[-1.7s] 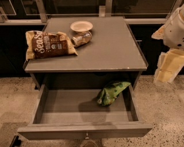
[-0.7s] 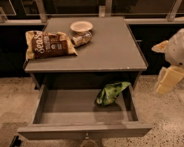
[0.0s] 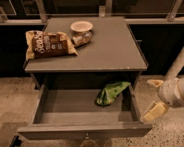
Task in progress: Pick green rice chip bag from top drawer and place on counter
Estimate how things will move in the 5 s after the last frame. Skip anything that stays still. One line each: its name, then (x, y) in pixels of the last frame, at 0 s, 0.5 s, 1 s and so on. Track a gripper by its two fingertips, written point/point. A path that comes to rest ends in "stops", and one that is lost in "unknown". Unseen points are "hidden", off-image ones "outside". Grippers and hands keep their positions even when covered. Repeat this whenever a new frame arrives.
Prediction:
robot gripper: (147, 82)/(143, 120) (149, 80)/(143, 117) (143, 81)/(135, 116) (133, 83)/(124, 115) (124, 83)/(116, 114) (119, 75)/(112, 106) (119, 72)/(111, 103) (119, 74)/(111, 105) (119, 77)/(110, 107) (117, 78)/(108, 108) (115, 80)/(107, 107)

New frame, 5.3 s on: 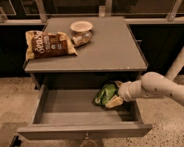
green rice chip bag: (109, 94) (105, 94) (101, 96) (104, 99) (106, 102) (109, 102) (112, 98) (111, 92) (113, 82) (113, 71) (111, 60)
robot gripper: (114, 82)/(106, 106) (112, 85)/(106, 103) (109, 90)/(107, 99) (110, 91)/(109, 98) (112, 92)/(111, 97) (113, 91)/(113, 95) (116, 85)/(116, 90) (116, 79)/(115, 83) (118, 68)/(117, 73) (120, 56)/(119, 61) (119, 44)/(118, 49)

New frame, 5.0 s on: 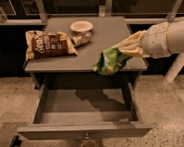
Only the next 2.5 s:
green rice chip bag: (111, 60) (107, 53) (104, 48) (103, 47) (103, 47) (114, 56)
robot gripper: (119, 44)/(118, 49) (114, 37)/(113, 41) (110, 33)/(110, 36) (110, 32)/(109, 36) (110, 32)/(109, 36) (111, 28)/(107, 43)

